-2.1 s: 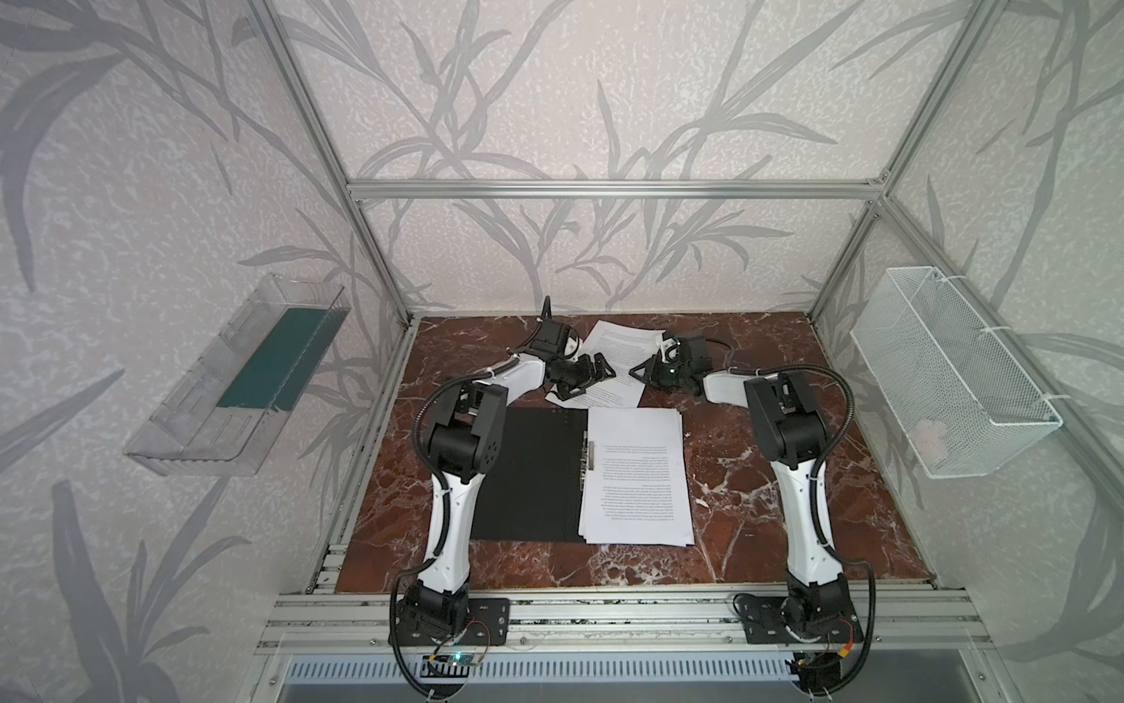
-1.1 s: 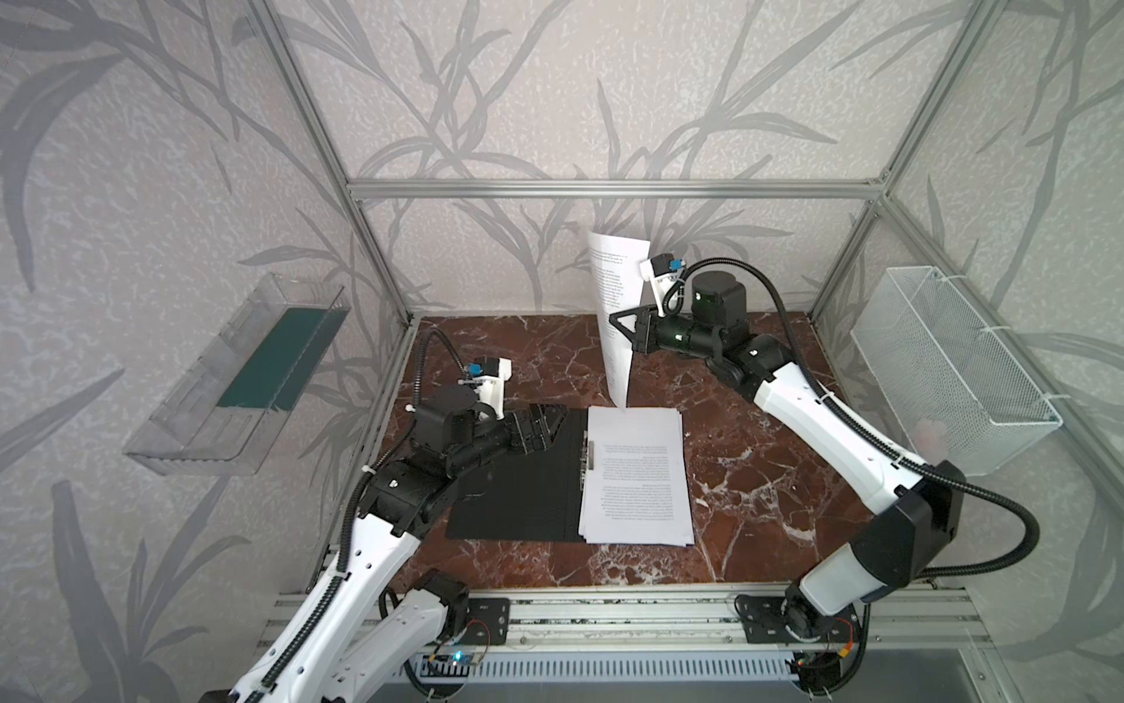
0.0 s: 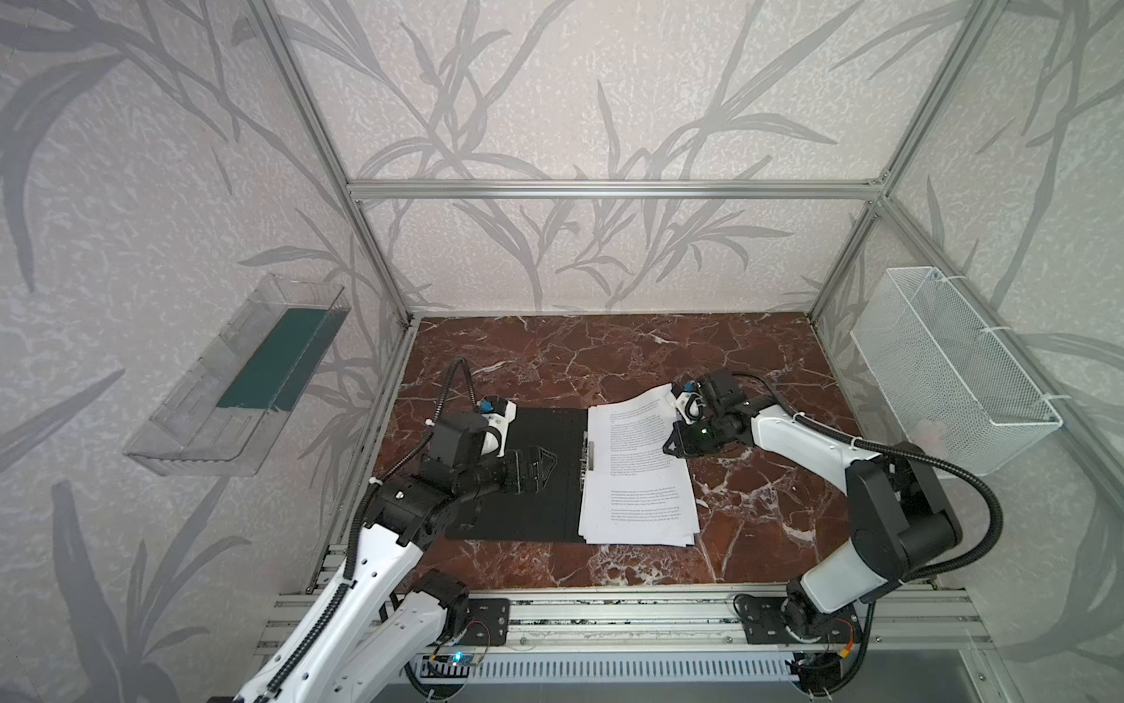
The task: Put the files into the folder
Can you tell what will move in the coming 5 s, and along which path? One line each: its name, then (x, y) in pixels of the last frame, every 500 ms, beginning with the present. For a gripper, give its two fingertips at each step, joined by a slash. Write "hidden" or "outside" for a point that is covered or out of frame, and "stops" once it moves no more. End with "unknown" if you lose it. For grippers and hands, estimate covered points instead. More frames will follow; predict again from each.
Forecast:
printed white paper sheet: (639, 467) (638, 467) (636, 469) (636, 469) (636, 471) (636, 473) (636, 475) (639, 474) (652, 471) (669, 467) (669, 467)
blue folder with black interior: (573, 475) (573, 475) (573, 475) (573, 475) (573, 475) (573, 475) (573, 475) (576, 474) (589, 471) (604, 467) (604, 467)
stack of printed papers: (636, 476) (636, 476) (636, 476) (636, 476) (636, 476) (636, 476) (636, 476) (639, 476) (652, 473) (669, 469) (669, 469)
robot's left gripper: (514, 458)/(556, 459) (515, 459)/(557, 460) (515, 459)/(557, 460) (515, 459)/(557, 460) (516, 459)/(557, 460) (520, 460)/(560, 459) (559, 474)/(598, 470) (574, 474)/(612, 471) (601, 467)/(638, 465) (603, 454)/(638, 448) (606, 426)/(634, 414)
robot's right gripper: (663, 450)/(665, 450) (659, 452)/(661, 452) (656, 455)/(658, 455) (654, 454)/(656, 454) (653, 455)/(655, 455) (646, 453)/(675, 452) (669, 448)/(704, 456) (661, 443)/(693, 454) (671, 427)/(700, 443) (696, 417)/(729, 432) (690, 426)/(720, 440)

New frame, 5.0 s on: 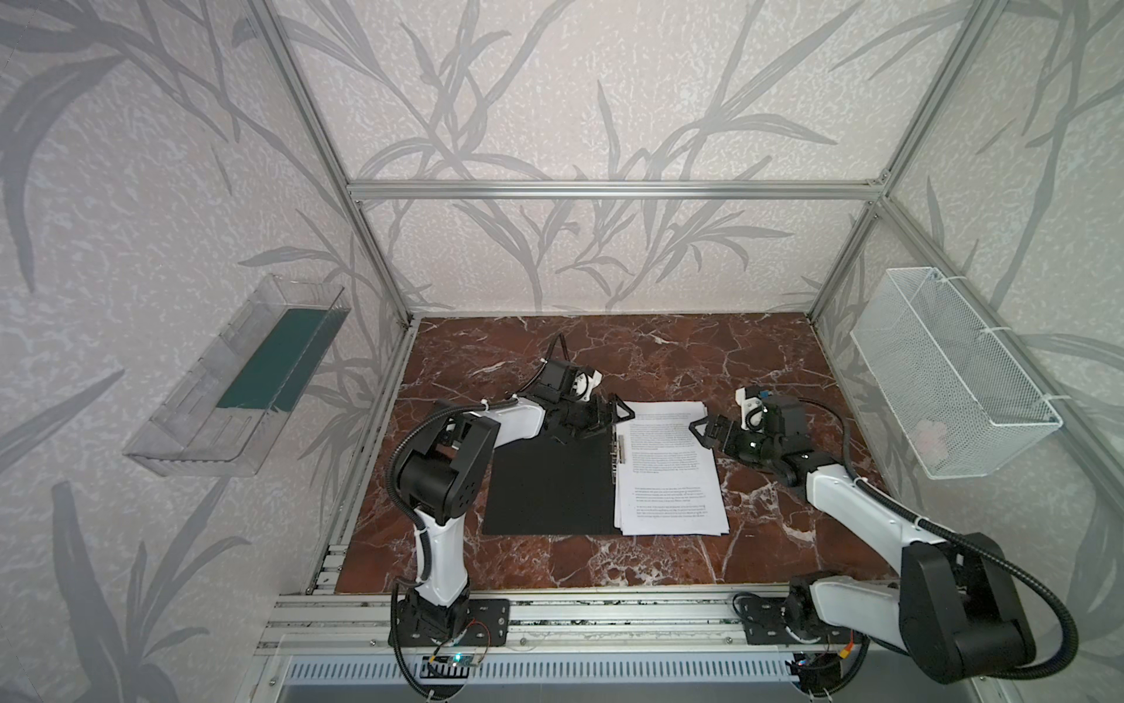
robot's left gripper: (606, 426)/(634, 414) (610, 422)/(634, 408) (619, 415)/(639, 398) (612, 419)/(634, 403) (613, 425)/(633, 409) (616, 427)/(635, 409) (623, 424)/(642, 409) (627, 450)/(647, 436) (622, 428)/(646, 418) (522, 472)/(560, 466) (515, 503)/(553, 494)
robot's right gripper: (690, 426)/(720, 440) (687, 423)/(714, 436) (686, 423)/(714, 436) (685, 423)/(711, 436) (683, 425)/(710, 438) (682, 425)/(708, 439) (681, 425)/(707, 439) (680, 422)/(708, 434) (684, 426)/(712, 441) (647, 442)/(670, 453) (618, 460)/(629, 468)

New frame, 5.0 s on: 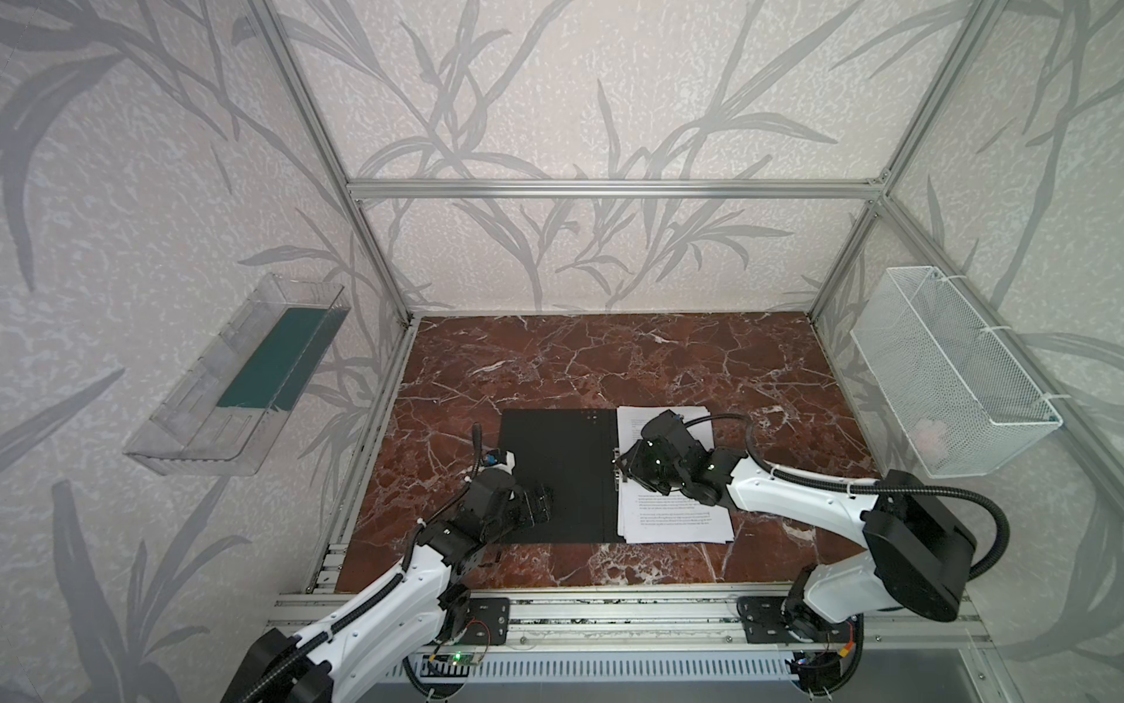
printed white paper sheet: (673, 475) (673, 475) (673, 475) (673, 475) (672, 474) (671, 472) (669, 470) (668, 456) (670, 446) stops
stack of printed papers: (673, 476) (673, 476) (673, 476) (673, 476) (672, 476) (671, 474) (669, 471) (668, 457) (670, 448) stops
robot's left gripper: (515, 503)/(553, 494) (516, 501)/(554, 492) (517, 501)/(554, 492) (518, 501)/(555, 492) (518, 501)/(555, 492) (518, 501)/(555, 492) (520, 500)/(557, 491) (530, 496)/(565, 489) (533, 500)/(567, 492) (531, 485)/(567, 473) (526, 480)/(564, 467)

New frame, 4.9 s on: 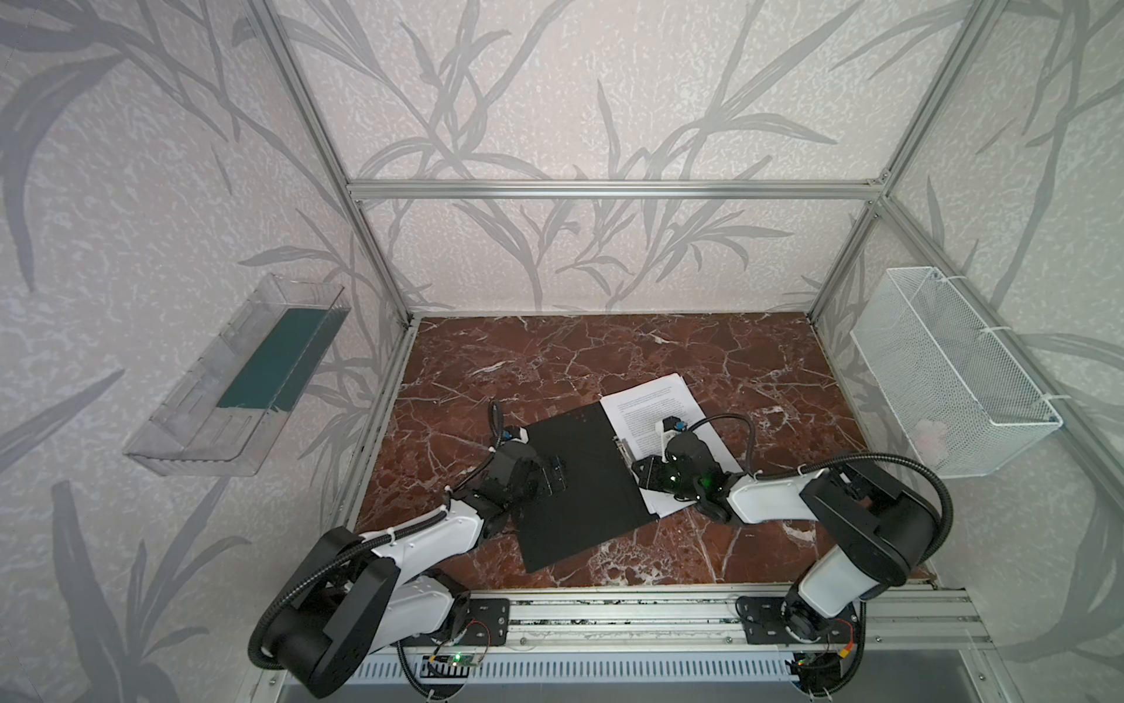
printed white paper sheet: (671, 443) (666, 432) (671, 439) (673, 441) (673, 441) (673, 441) (669, 436) (641, 436) (643, 438) hidden hidden
blue folder with black interior: (613, 469) (611, 460) (613, 466) (616, 469) (616, 469) (616, 469) (611, 462) (616, 434) (637, 431) stops
stack of printed papers: (671, 445) (666, 434) (671, 441) (673, 443) (673, 443) (673, 443) (669, 438) (641, 438) (643, 439) hidden hidden
robot's left gripper: (526, 482)/(564, 469) (525, 480)/(563, 467) (528, 478)/(566, 465) (537, 470)/(574, 460) (505, 508)/(540, 489) (513, 519)/(547, 498) (515, 509)/(548, 489) (567, 441)/(599, 429) (676, 431)/(713, 430) (536, 396)/(577, 390) (415, 434)/(460, 414)
robot's right gripper: (637, 467)/(638, 468) (635, 463)/(636, 463) (632, 468)/(633, 468) (633, 470)/(656, 471) (695, 415)/(732, 425) (695, 426)/(725, 439) (693, 420)/(719, 433) (669, 427)/(697, 441) (737, 383)/(763, 405) (752, 401)/(786, 421) (749, 421)/(790, 429)

